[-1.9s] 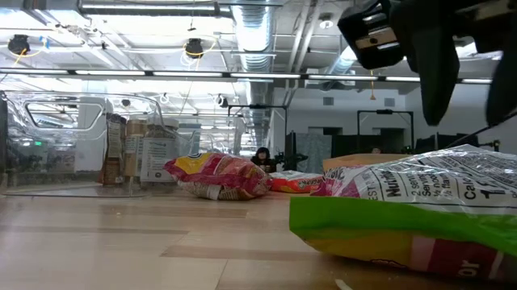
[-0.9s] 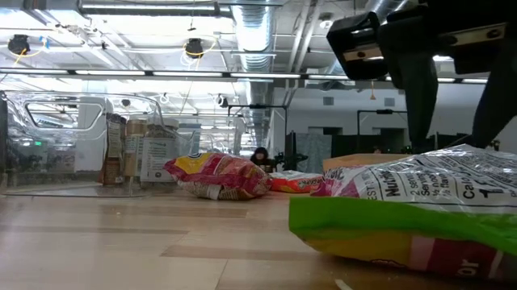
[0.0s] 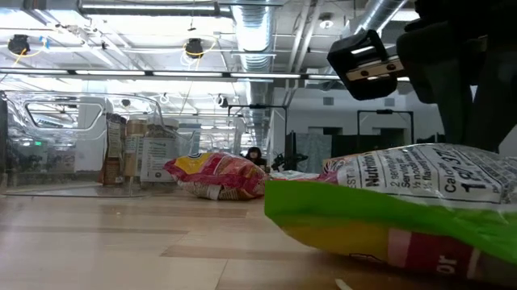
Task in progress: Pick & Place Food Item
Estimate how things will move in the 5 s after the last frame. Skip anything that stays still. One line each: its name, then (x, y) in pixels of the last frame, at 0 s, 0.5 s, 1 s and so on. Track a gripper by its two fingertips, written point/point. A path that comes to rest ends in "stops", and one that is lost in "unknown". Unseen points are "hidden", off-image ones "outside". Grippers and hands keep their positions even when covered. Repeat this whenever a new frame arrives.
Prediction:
green-edged ramen packet: (408, 213) (335, 36) (268, 29) (250, 31) (243, 52) (229, 73) (219, 80) (221, 92) (211, 90) (210, 104) (209, 117)
robot's right gripper: (467, 168)/(464, 168) (361, 15)/(361, 15) (284, 6)/(284, 6) (257, 13)/(257, 13) (244, 39)/(244, 39) (235, 55)/(235, 55) (223, 62)/(223, 62) (227, 75)/(227, 75) (216, 82)/(216, 82) (215, 91)/(215, 91) (217, 103)/(217, 103)

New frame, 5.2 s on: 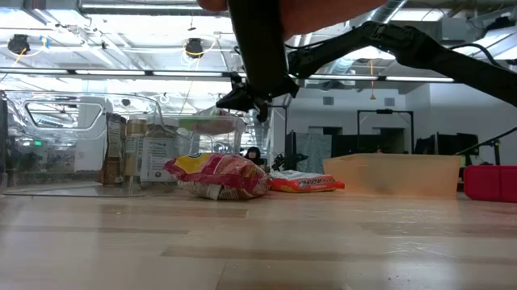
green-edged ramen packet: (209, 122) (211, 147) (212, 156) stops
robot's left gripper: outside outside outside outside outside outside outside outside outside outside (279, 91)/(298, 82)
robot's right gripper: (218, 103)/(218, 103) (221, 103)/(221, 102) (227, 86)/(225, 85) (248, 43)/(246, 48) (273, 38)/(273, 43) (317, 0)/(320, 5) (346, 5)/(349, 10) outside outside outside outside

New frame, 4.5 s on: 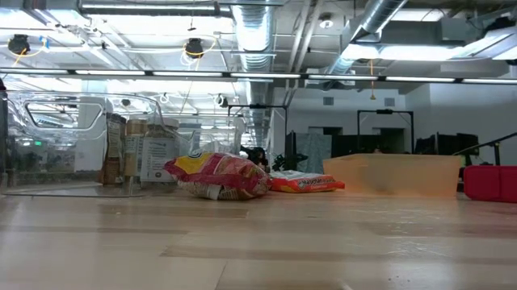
robot's left gripper: outside (279, 91)/(298, 82) (257, 134)/(279, 130) (233, 155)/(255, 156) (229, 160)/(250, 161) (228, 166)/(248, 168) (228, 173)/(248, 175) (239, 172)/(246, 172) (251, 157)/(251, 157) (252, 105)/(252, 105) (233, 59)/(233, 59)

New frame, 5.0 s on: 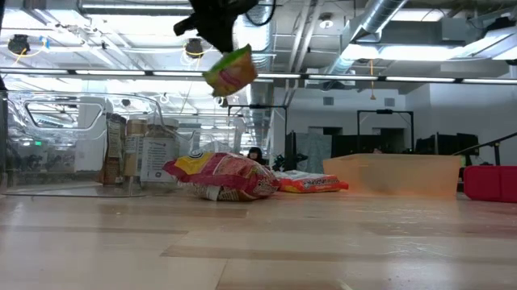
green-edged ramen packet: (231, 72) (211, 94) (191, 115) (174, 135) (172, 151) stops
robot's left gripper: (233, 59)/(233, 59) (200, 78)/(200, 78) (182, 112)/(182, 112) (179, 122)/(179, 122) (177, 123)/(178, 123) (177, 108)/(188, 113) (213, 6)/outside outside outside outside outside

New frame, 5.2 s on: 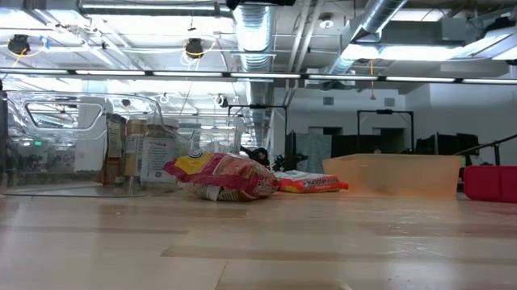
pink and yellow ramen packet: (224, 176) (224, 176) (224, 176) (224, 176) (224, 177) (226, 177) (227, 164) (229, 95) (225, 72) (218, 79) (217, 109)
robot's left gripper: (294, 1)/outside (253, 55)/(252, 33) (242, 115)/(233, 106) (239, 135)/(231, 132) (237, 150)/(229, 150) (238, 167)/(232, 168) (238, 159)/(238, 159) (245, 73)/(245, 73) (225, 50)/(225, 50) (220, 57)/(220, 57) (223, 105)/(223, 105)

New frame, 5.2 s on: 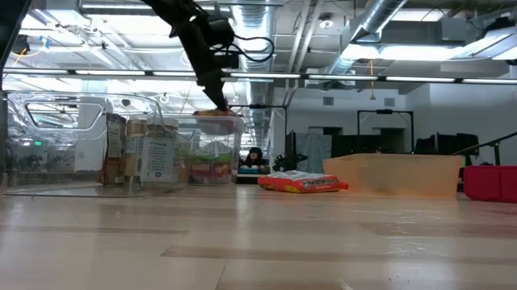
pink and yellow ramen packet: (217, 122) (215, 135) stops
robot's left gripper: (224, 111)/(224, 111) (224, 127)/(224, 127) (224, 117)/(224, 117) (226, 37)/(229, 34) outside outside outside outside outside stops
robot's right gripper: outside outside outside outside outside outside outside outside (296, 95)/(300, 105) (291, 150)/(307, 154) (296, 153)/(312, 154)

